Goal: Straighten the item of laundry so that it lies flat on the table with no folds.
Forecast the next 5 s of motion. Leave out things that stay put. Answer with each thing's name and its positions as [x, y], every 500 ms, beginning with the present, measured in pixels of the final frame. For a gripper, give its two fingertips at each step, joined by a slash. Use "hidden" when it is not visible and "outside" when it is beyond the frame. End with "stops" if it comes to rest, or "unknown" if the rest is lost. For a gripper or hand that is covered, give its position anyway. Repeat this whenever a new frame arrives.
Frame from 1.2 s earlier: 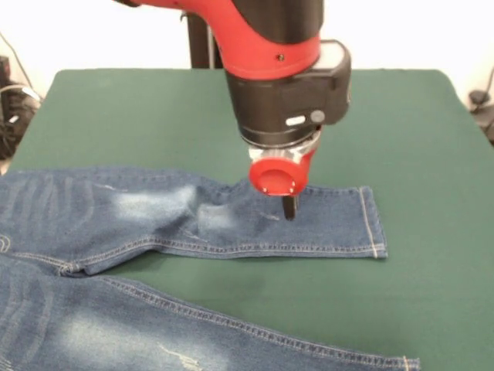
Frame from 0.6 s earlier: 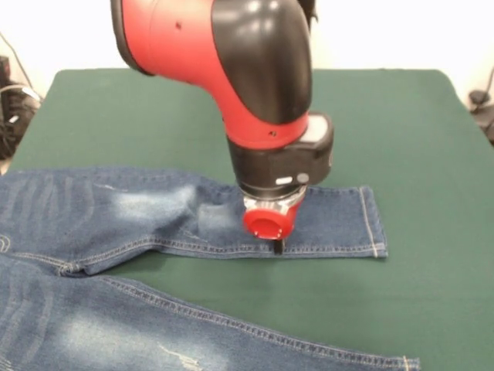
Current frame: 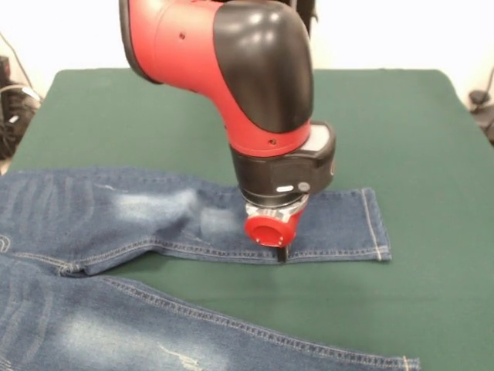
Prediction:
blue jeans: [157, 271] [161, 271] [162, 271] [162, 271] [162, 271] [162, 271] [162, 271] [162, 271] [163, 272] [164, 277] [165, 282]
gripper: [280, 257]/[280, 257] [300, 258]/[300, 258] [338, 249]/[338, 249] [380, 237]/[380, 237] [373, 237]/[373, 237] [339, 239]/[339, 239] [324, 239]/[324, 239] [322, 244]/[322, 244] [322, 246]/[322, 246] [332, 269]/[332, 269] [336, 302]/[336, 302]

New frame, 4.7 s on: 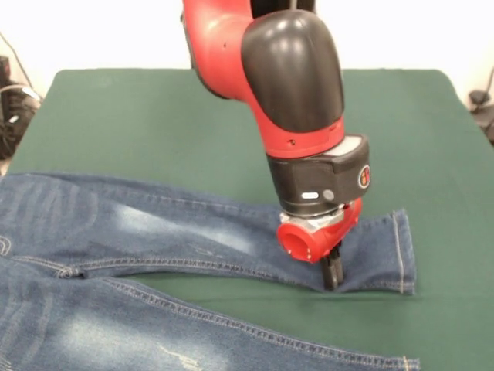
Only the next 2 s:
gripper: [333, 285]/[333, 285] [341, 309]/[341, 309] [350, 304]/[350, 304] [380, 286]/[380, 286] [377, 271]/[377, 271]

